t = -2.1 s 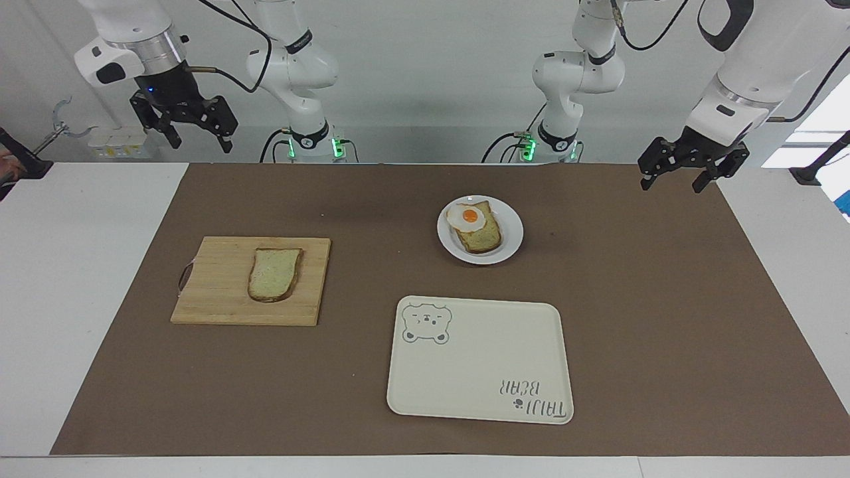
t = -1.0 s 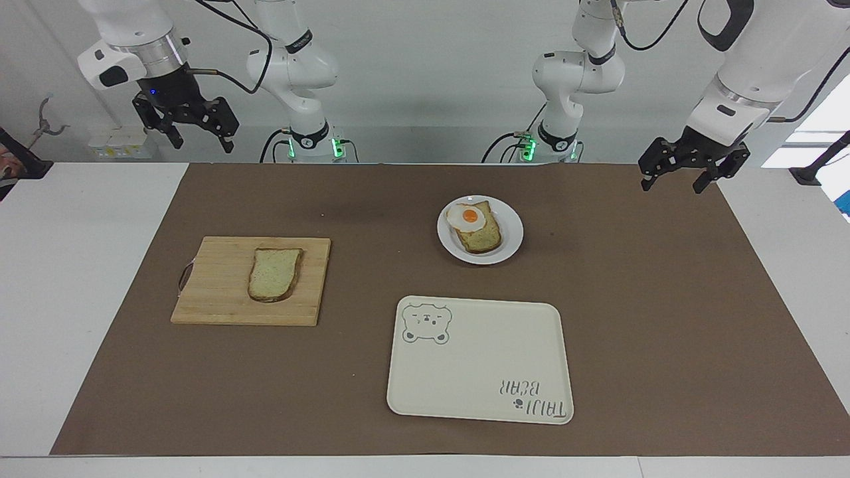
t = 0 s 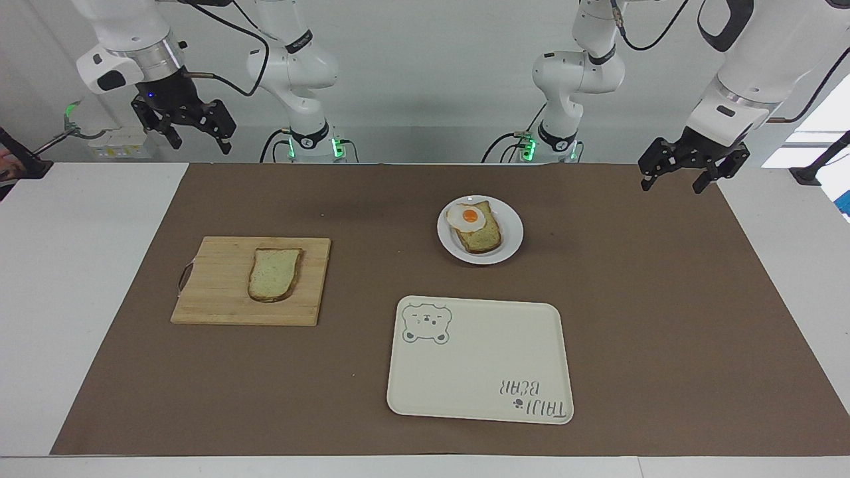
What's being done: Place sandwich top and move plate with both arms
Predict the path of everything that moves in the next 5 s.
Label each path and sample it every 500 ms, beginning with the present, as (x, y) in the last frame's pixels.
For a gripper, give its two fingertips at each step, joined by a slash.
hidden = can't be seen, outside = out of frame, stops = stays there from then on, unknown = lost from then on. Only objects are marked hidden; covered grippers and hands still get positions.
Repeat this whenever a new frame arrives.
robot's right gripper: (179, 146)/(226, 150) (179, 146)/(225, 151) (179, 147)/(225, 151) (179, 147)/(225, 152) (180, 148)/(226, 153) (184, 167)/(229, 172) (193, 203)/(234, 209) (209, 236)/(246, 242) (221, 261)/(256, 261) (231, 270)/(265, 269) (239, 270)/(267, 269)

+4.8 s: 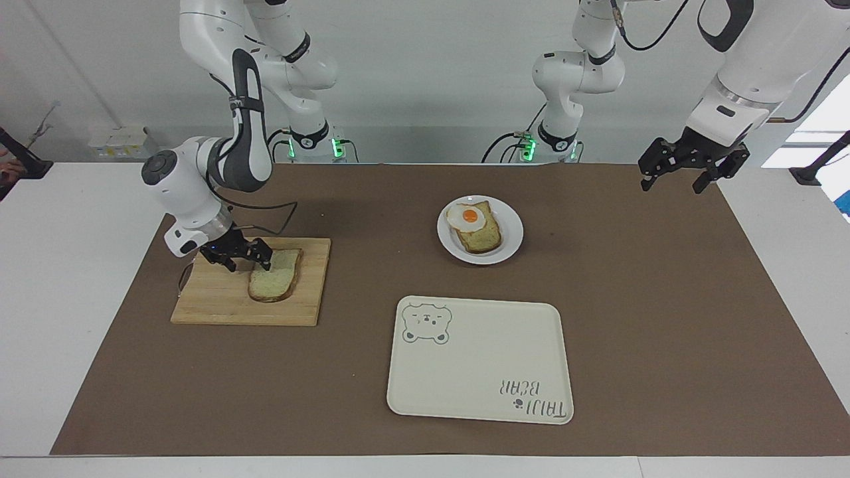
plain bread slice: (275, 274) (275, 273) (274, 272) (271, 275) (276, 249) (321, 231) (392, 221) (448, 220) (476, 224) stops
robot's left gripper: (647, 187)/(696, 188) (647, 187)/(696, 188) (647, 187)/(696, 188) (656, 178)/(705, 179) (652, 176)/(702, 178) (645, 178)/(694, 180) (645, 178)/(694, 180) (641, 177)/(690, 179) (639, 176)/(687, 179) (613, 177)/(656, 185) (580, 195)/(615, 211)
robot's right gripper: (235, 270)/(267, 268) (251, 271)/(267, 270) (256, 271)/(261, 271) (255, 270)/(258, 270) (254, 245)/(257, 244) (301, 227)/(304, 227) (373, 215)/(376, 215) (439, 215)/(442, 215) (462, 221)/(465, 221) (457, 223)/(469, 221) (410, 220)/(447, 219)

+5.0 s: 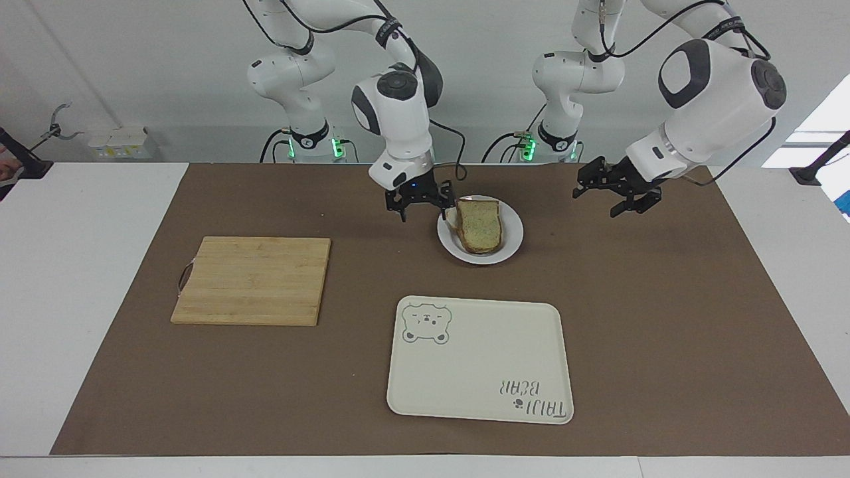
plain bread slice: (479, 226) (479, 226) (479, 226) (479, 226) (478, 224) (465, 207) (463, 210) (468, 231) (458, 264) (453, 305) (449, 325)
white round plate: (479, 230) (479, 230) (479, 230) (479, 230) (479, 229) (474, 223) (473, 227) (480, 249) (474, 281) (470, 321) (467, 341)
toast slice with egg topping: (477, 227) (477, 227) (477, 227) (477, 227) (476, 227) (471, 220) (471, 225) (478, 247) (471, 281) (466, 321) (463, 340)
fried egg: (466, 216) (466, 216) (466, 216) (466, 216) (465, 216) (455, 206) (452, 209) (454, 229) (443, 262) (438, 304) (435, 325)
robot's left gripper: (576, 196)/(611, 213) (543, 213)/(569, 230) (524, 218)/(543, 235) (510, 223)/(522, 235) (506, 224)/(513, 231) (501, 225)/(502, 226) (500, 222)/(501, 223) (511, 239)/(512, 240) (504, 269)/(505, 269) (501, 307)/(502, 307) (498, 327)/(499, 328)
robot's right gripper: (404, 220)/(441, 218) (342, 209)/(383, 210) (287, 184)/(332, 186) (240, 157)/(287, 159) (229, 151)/(276, 153) (226, 148)/(273, 150) (223, 149)/(271, 149) (218, 146)/(266, 147) (198, 139)/(246, 142) (187, 145)/(237, 148) (188, 145)/(238, 148)

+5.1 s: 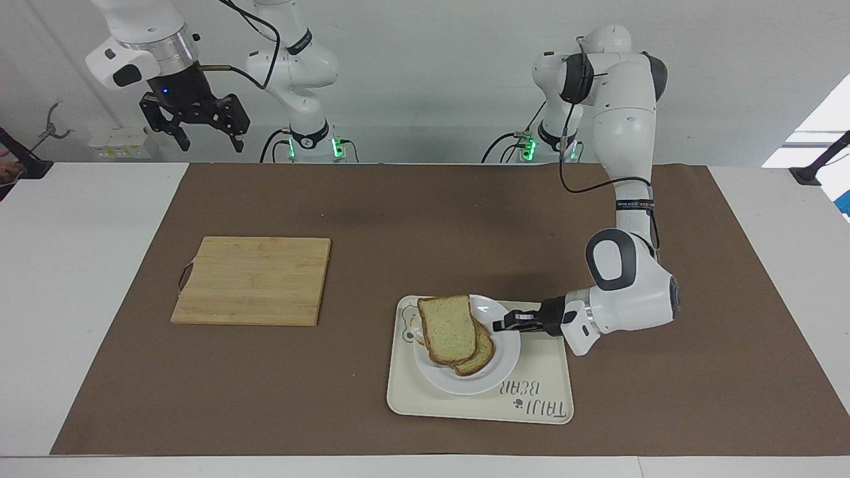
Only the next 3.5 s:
robot's left gripper: (497, 328)/(498, 329) (510, 335)/(523, 337) (541, 310)/(578, 323) (590, 279)/(638, 288) (635, 231)/(685, 234) (660, 203)/(708, 203) (650, 181)/(697, 182) (648, 181)/(694, 182)

